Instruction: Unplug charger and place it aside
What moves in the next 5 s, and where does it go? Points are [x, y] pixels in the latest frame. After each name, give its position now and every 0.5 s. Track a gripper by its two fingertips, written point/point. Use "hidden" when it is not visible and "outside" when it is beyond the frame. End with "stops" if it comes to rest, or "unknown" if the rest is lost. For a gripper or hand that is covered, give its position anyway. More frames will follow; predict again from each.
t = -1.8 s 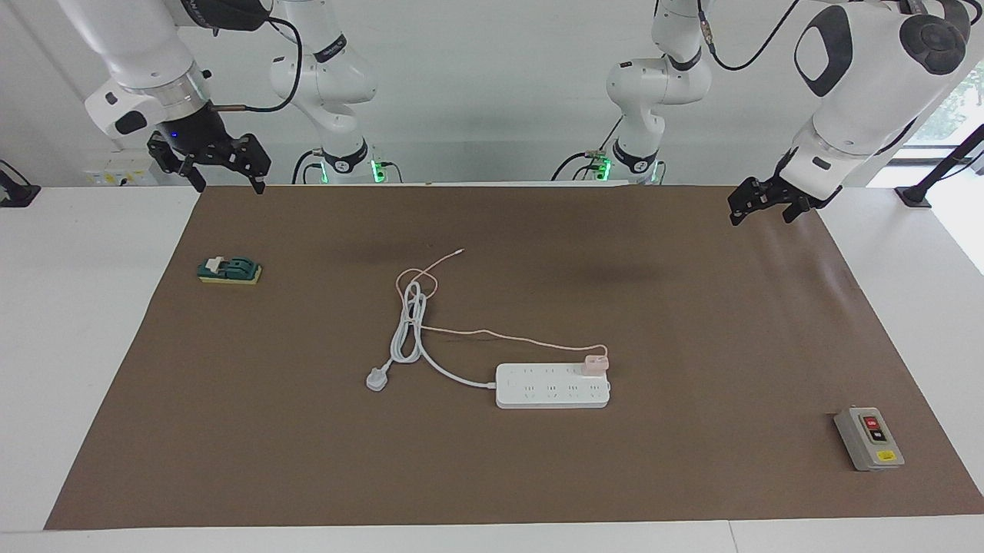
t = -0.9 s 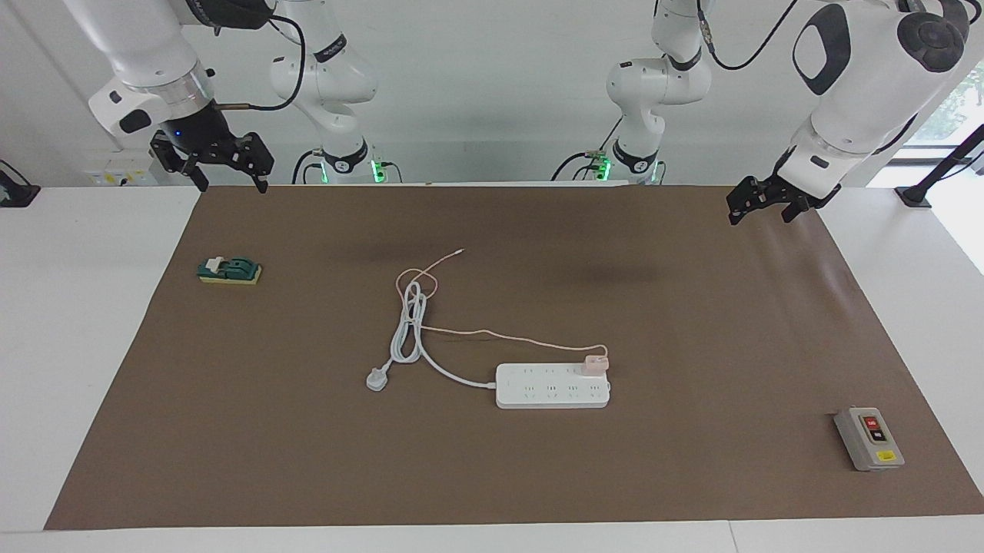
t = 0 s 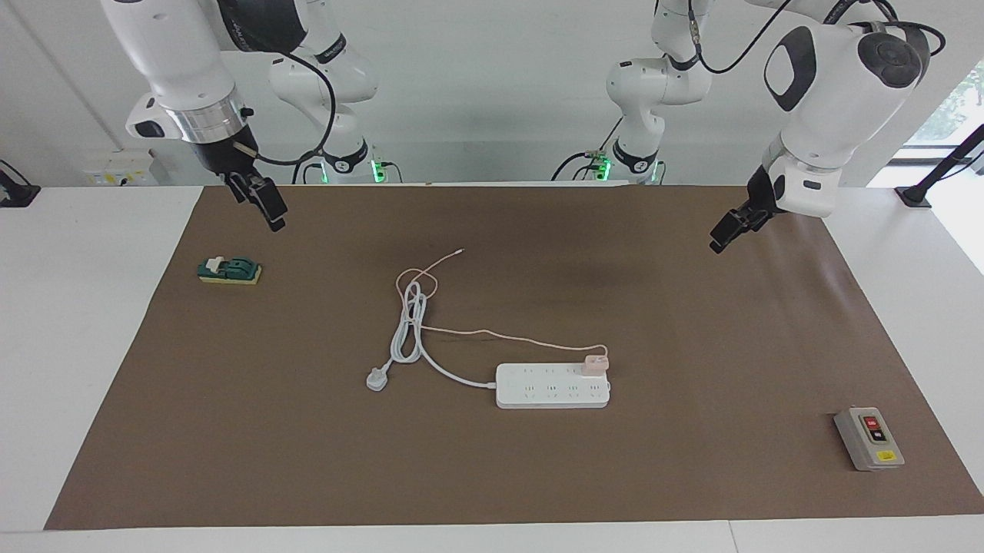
robot's left gripper: [719, 247]/[755, 227] [727, 276]/[726, 239] [705, 328]/[693, 287] [682, 358]/[668, 317] [648, 386]/[634, 344] [638, 393]/[625, 351] [616, 392]/[605, 351] [611, 390]/[601, 350] [605, 390]/[596, 350] [603, 390]/[594, 351] [597, 381]/[593, 363]
robot's right gripper: [241, 198]/[275, 224] [301, 236]/[312, 273] [369, 297]/[369, 339] [436, 348]/[437, 394] [482, 356]/[490, 399] [497, 360]/[505, 401] [506, 362]/[513, 403] [511, 357]/[519, 398] [515, 361]/[520, 402] stops

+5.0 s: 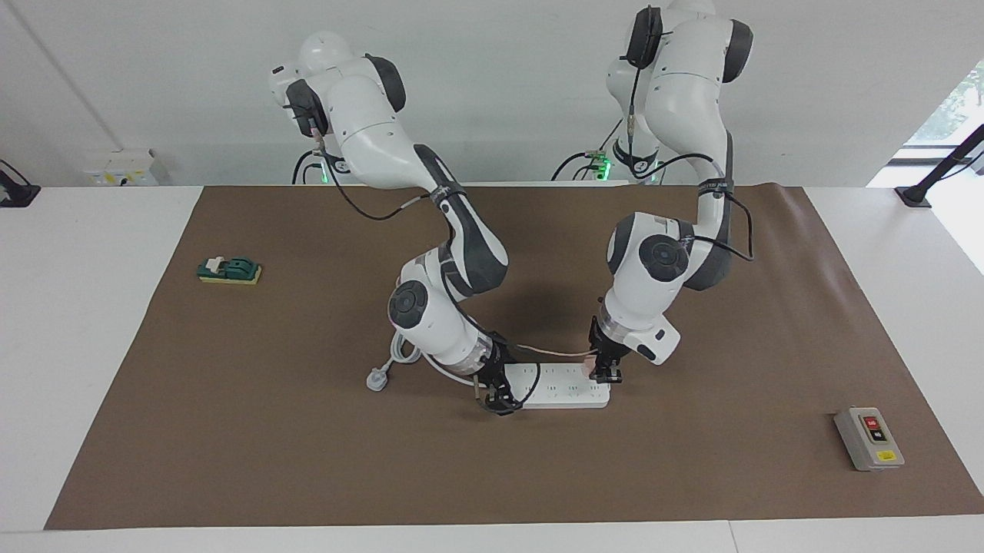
pink charger with cable: [595, 364] [595, 364] [595, 364] [613, 355] [714, 319] [748, 306] [765, 298] [752, 316] stops
robot's left gripper: [597, 380]/[593, 364] [596, 378]/[593, 365] [596, 378]/[593, 365] [605, 373]/[602, 359] [712, 331]/[709, 317] [825, 293]/[826, 281] [765, 307]/[769, 298] [759, 309]/[774, 282] [757, 283]/[778, 258] [741, 240]/[778, 220] [728, 225]/[771, 213]
robot's right gripper: [513, 368]/[517, 407] [514, 368]/[517, 406] [514, 368]/[517, 406] [514, 368]/[517, 406] [512, 367]/[515, 408] [481, 348]/[487, 391] [373, 312]/[401, 344] [287, 278]/[334, 293] [254, 253]/[307, 259] [253, 236]/[305, 241] [233, 223]/[285, 228]

